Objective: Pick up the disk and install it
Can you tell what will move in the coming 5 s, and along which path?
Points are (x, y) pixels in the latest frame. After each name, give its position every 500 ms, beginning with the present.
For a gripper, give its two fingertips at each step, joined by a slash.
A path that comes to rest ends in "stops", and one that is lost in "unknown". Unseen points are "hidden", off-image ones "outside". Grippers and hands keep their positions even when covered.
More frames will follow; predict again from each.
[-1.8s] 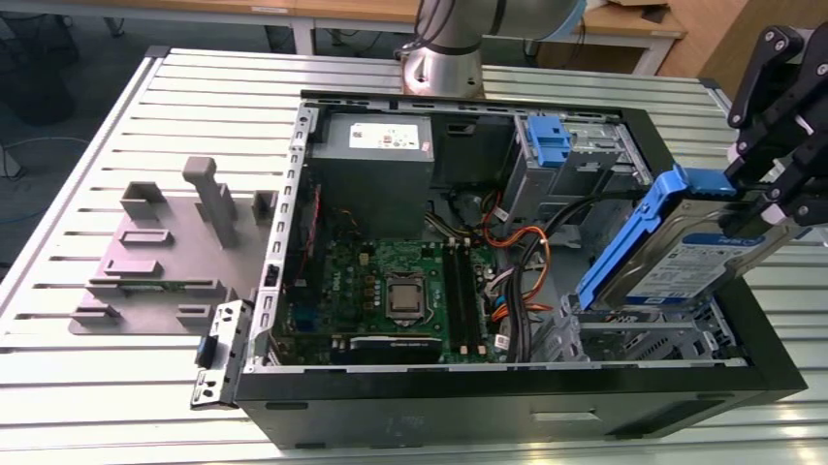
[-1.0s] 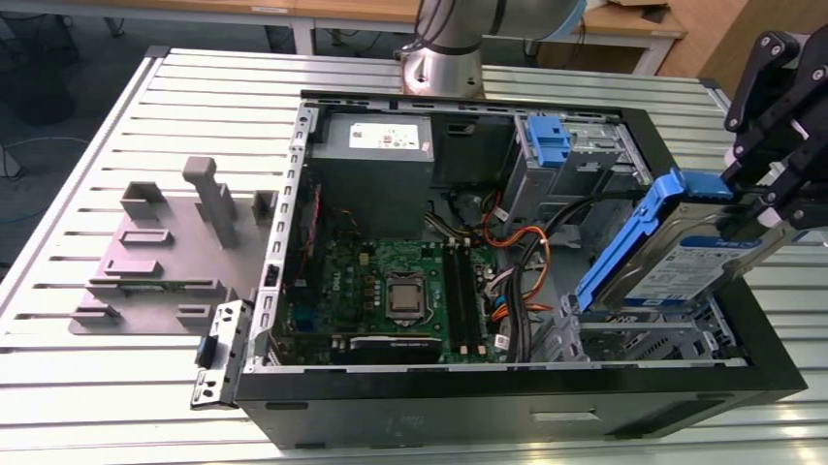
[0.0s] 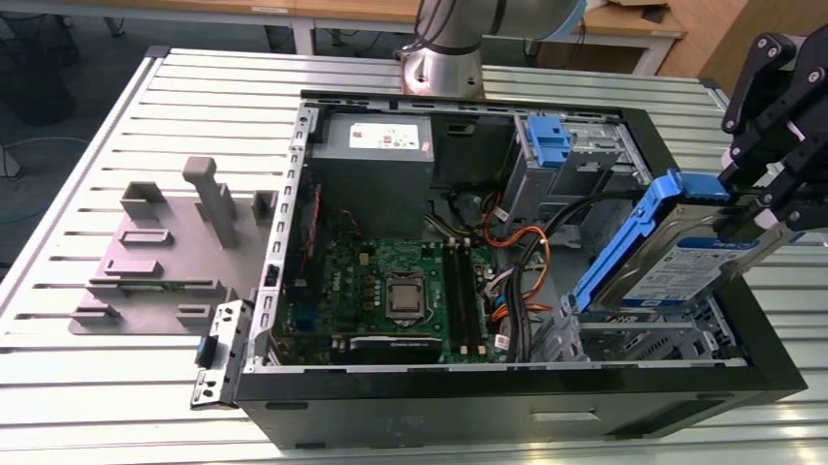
hard disk in blue caddy: (679, 248) (679, 248) (679, 249) (678, 249) (677, 250) (676, 251) (675, 253) (672, 257) (668, 261) (664, 266) (658, 273)
black two-finger gripper: (726, 235)/(710, 212) (726, 235)/(710, 212) (725, 236)/(710, 212) (724, 236)/(709, 213) (723, 237)/(708, 214) (721, 239)/(706, 216) (719, 241)/(704, 218) (716, 245)/(701, 221) (711, 250)/(695, 226) (705, 254)/(690, 231) (698, 262)/(683, 239)

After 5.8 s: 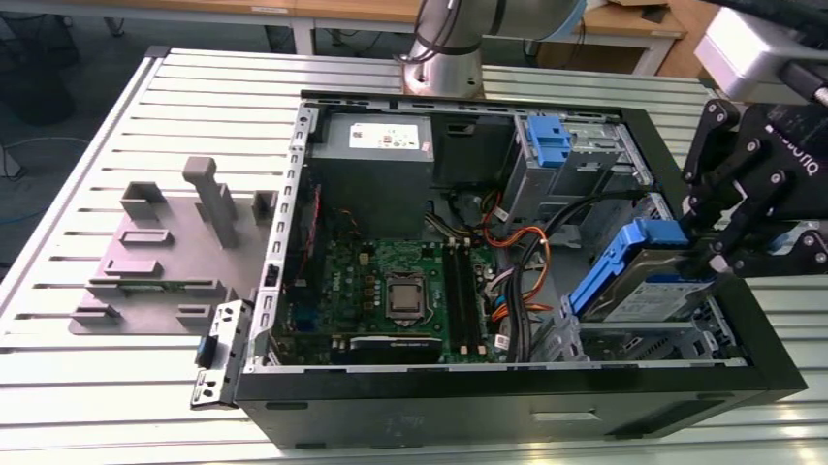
hard disk in blue caddy: (649, 283) (645, 288) (640, 294) (635, 299) (631, 304) (628, 308) (624, 312) (621, 316) stops
black two-finger gripper: (686, 274)/(671, 251) (680, 281)/(666, 257) (674, 287)/(661, 264) (668, 294)/(655, 270) (663, 300)/(650, 276) (659, 305)/(646, 281) (654, 310)/(642, 286) (649, 315)/(638, 291) stops

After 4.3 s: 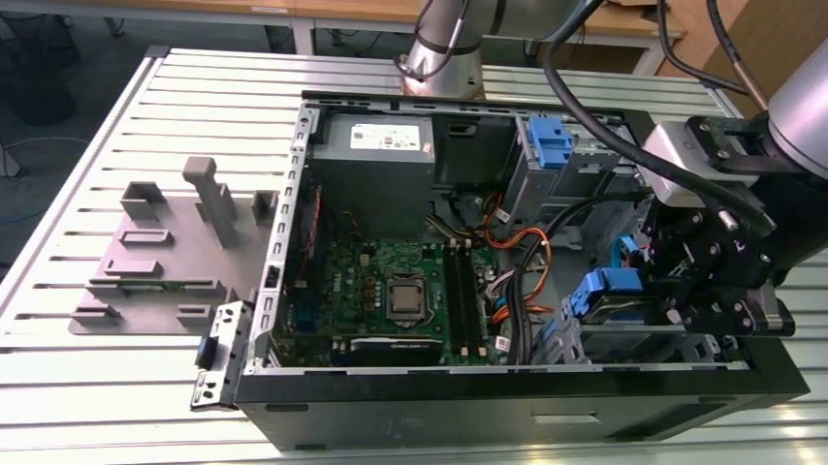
hard disk in blue caddy: (618, 316) (618, 317) (617, 318) (610, 327) (605, 332) stops
black two-finger gripper: (651, 319)/(637, 293) (651, 319)/(637, 293) (651, 319)/(637, 293) (653, 324)/(637, 284) (654, 327)/(638, 277) stops

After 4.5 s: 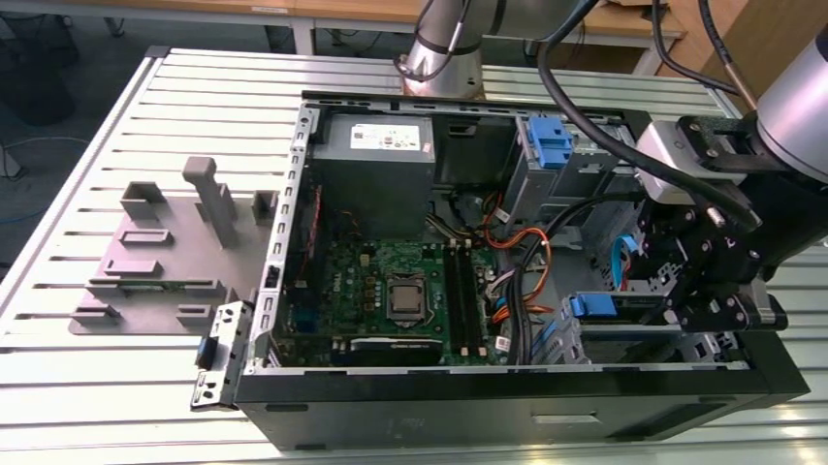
black two-finger gripper: (647, 322)/(634, 274) (647, 320)/(634, 273) (648, 319)/(634, 272) (648, 318)/(634, 270) (648, 318)/(634, 270) (649, 317)/(634, 269) (652, 315)/(637, 266) (656, 311)/(639, 263) (661, 307)/(639, 261) (660, 305)/(639, 260) (659, 300)/(640, 255)

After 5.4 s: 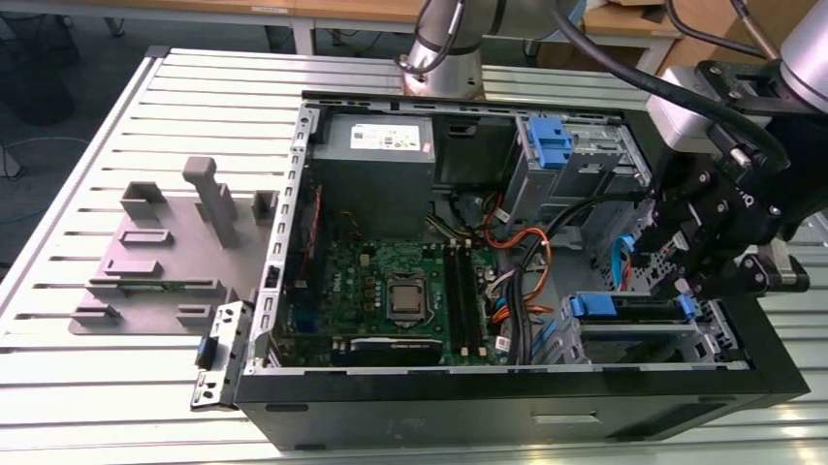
black two-finger gripper: (657, 294)/(640, 249) (656, 290)/(640, 245) (654, 289)/(639, 244) (652, 291)/(637, 245) (650, 294)/(635, 247) (648, 296)/(634, 249) (648, 296)/(634, 249) (646, 289)/(635, 255) (640, 279)/(638, 266) stops

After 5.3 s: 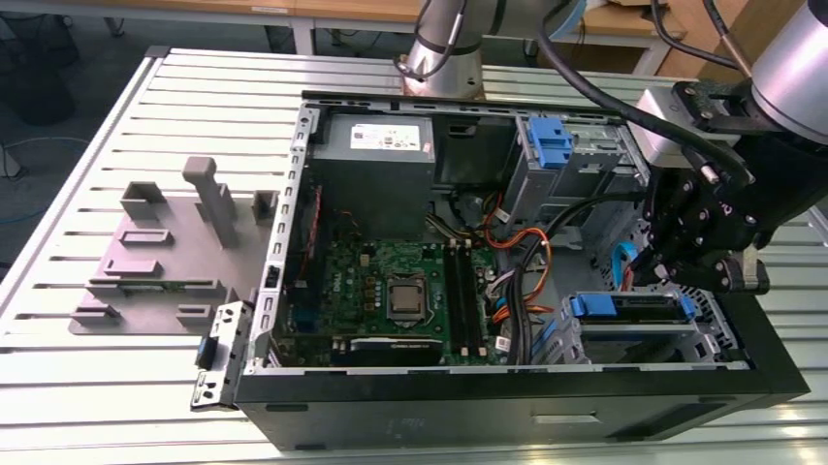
black two-finger gripper: (639, 282)/(637, 269) (638, 284)/(636, 271) (639, 286)/(636, 273) (640, 288)/(638, 275) (640, 288)/(638, 275) (641, 290)/(638, 277) (641, 292)/(639, 279) (642, 295)/(640, 282) stops

